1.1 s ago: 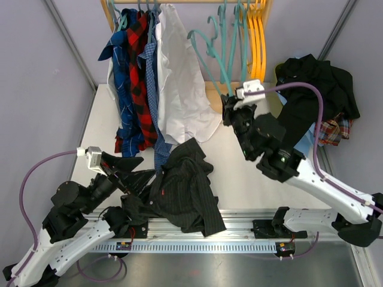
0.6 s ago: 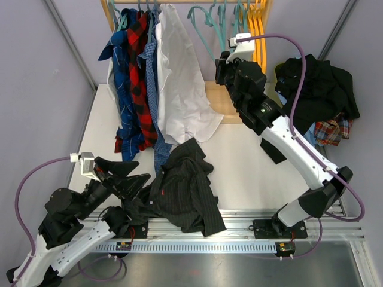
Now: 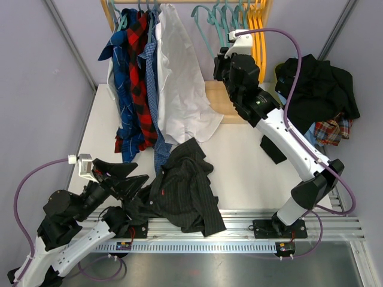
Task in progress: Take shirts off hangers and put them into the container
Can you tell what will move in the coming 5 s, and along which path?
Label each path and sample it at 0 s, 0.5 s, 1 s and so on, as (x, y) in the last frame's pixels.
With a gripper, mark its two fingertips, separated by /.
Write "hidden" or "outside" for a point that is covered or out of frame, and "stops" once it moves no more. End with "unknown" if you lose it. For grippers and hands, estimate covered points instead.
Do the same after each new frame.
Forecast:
teal plastic hanger: (209, 36) (211, 39) (212, 42) (216, 42) (211, 42) (210, 42) (213, 42) (211, 42) stops
dark pinstriped shirt: (180, 190) (180, 190) (180, 190) (181, 191) (188, 191) (224, 180) (265, 169) (260, 178) (258, 184) (260, 183) (279, 157)
blue checked shirt: (156, 96) (156, 96) (156, 96) (156, 96) (159, 97) (170, 103) (184, 105) (185, 107) stops
robot's left gripper: (137, 164)/(147, 174) (135, 165)/(146, 176) (135, 166)/(144, 176) (135, 168)/(144, 177) (137, 169)/(147, 177) (138, 169)/(147, 177) (139, 168)/(148, 176) (142, 168)/(151, 176) (150, 169)/(158, 178) stops
robot's right gripper: (218, 59)/(220, 59) (208, 72)/(226, 71) (179, 160)/(199, 152) (171, 181)/(189, 175) (190, 180)/(190, 180) (233, 159)/(233, 159) (278, 144)/(285, 147) (232, 171)/(254, 169) (237, 184)/(257, 190) (240, 185)/(240, 185) (279, 153)/(279, 153)

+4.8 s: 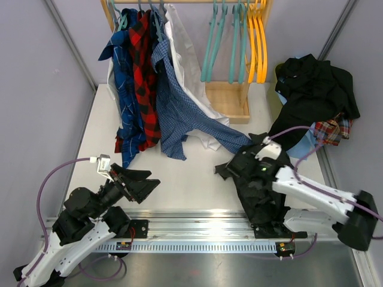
dark pinstriped shirt: (261, 183) (306, 118) (342, 65) (352, 54) (337, 94) stops
robot's left gripper: (151, 172)/(159, 180) (153, 169)/(161, 177) (156, 167)/(163, 176) (141, 168)/(147, 180) (138, 172)/(146, 180) (138, 173)/(147, 181) (136, 173)/(144, 181) (135, 174)/(145, 182) (135, 175)/(145, 182) (133, 175)/(142, 183) (133, 175)/(142, 185)
robot's right gripper: (253, 170)/(253, 170) (309, 129)/(309, 129) (353, 34)/(353, 34) (349, 15)/(349, 15) (316, 100)/(316, 100) (310, 82)/(321, 99) (316, 46)/(333, 62) (222, 85)/(240, 77) (168, 99)/(187, 84) (155, 129)/(172, 113) (165, 181)/(178, 162)

